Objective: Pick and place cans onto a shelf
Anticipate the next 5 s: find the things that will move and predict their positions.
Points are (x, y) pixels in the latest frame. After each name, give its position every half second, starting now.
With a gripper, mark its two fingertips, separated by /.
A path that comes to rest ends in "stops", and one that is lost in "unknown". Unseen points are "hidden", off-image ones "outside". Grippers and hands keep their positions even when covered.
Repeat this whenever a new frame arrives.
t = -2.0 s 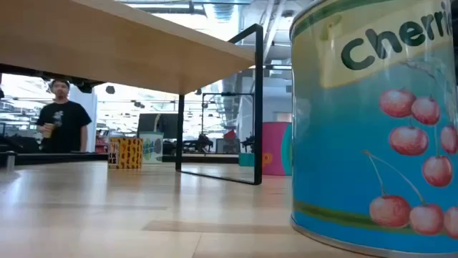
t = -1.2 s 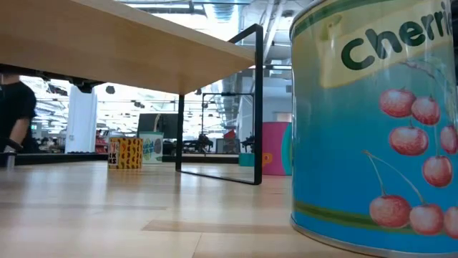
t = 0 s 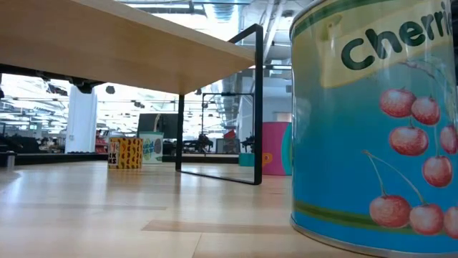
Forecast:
blue and yellow fruit can: hidden hidden hidden hidden hidden hidden hidden hidden (258, 17) (213, 9) (176, 16)

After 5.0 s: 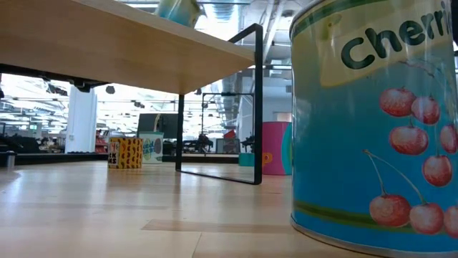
blue and yellow fruit can: (176, 16) (180, 24) (179, 23) (175, 19) (174, 15) (171, 16) (171, 25) (171, 29) stops
left gripper: (126, 77)/(120, 79) (126, 77)/(120, 79) (126, 77)/(120, 79) (126, 77)/(120, 79) (126, 77)/(120, 79) (126, 77)/(120, 79) (126, 77)/(120, 79) (127, 77)/(121, 79) (129, 81)/(123, 82) (135, 94)/(130, 96) (148, 119)/(143, 120)
right gripper: outside (183, 4)/(189, 9) (181, 3)/(187, 7) outside outside outside outside outside (230, 23)/(240, 21) (253, 54)/(260, 55) (254, 51)/(261, 52)

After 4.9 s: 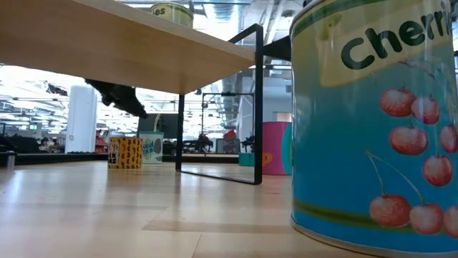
white and teal can: (150, 148) (150, 148) (150, 140) (150, 133) (147, 108) hidden (123, 11) (121, 15) (119, 21) stops
left gripper: (147, 116)/(142, 117) (155, 132)/(150, 133) (156, 125)/(151, 125) (158, 118)/(153, 118) (155, 93)/(150, 93) (142, 41)/(137, 42) (133, 6)/(127, 6) outside outside outside outside
right gripper: (253, 52)/(260, 52) (255, 51)/(261, 52) (255, 51)/(261, 52) (255, 51)/(261, 52) (255, 51)/(261, 52) (269, 49)/(273, 50) (274, 43)/(278, 45) (275, 41)/(279, 43) (276, 40)/(280, 42) outside outside

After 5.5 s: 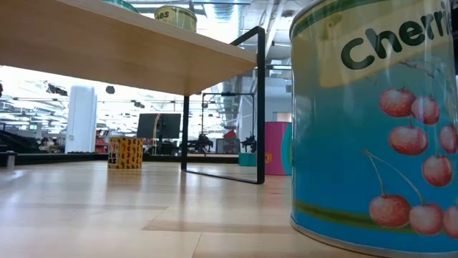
yellow bean-patterned can: (125, 153) (125, 153) (125, 153) (125, 153) (126, 151) (127, 141) (128, 131) (122, 87) hidden hidden hidden
left gripper: outside outside (122, 77)/(115, 78) (121, 127)/(118, 125) (122, 138)/(119, 137) (126, 129)/(122, 128) (130, 119)/(126, 119) (119, 64)/(114, 64) (97, 18)/(92, 19) outside outside

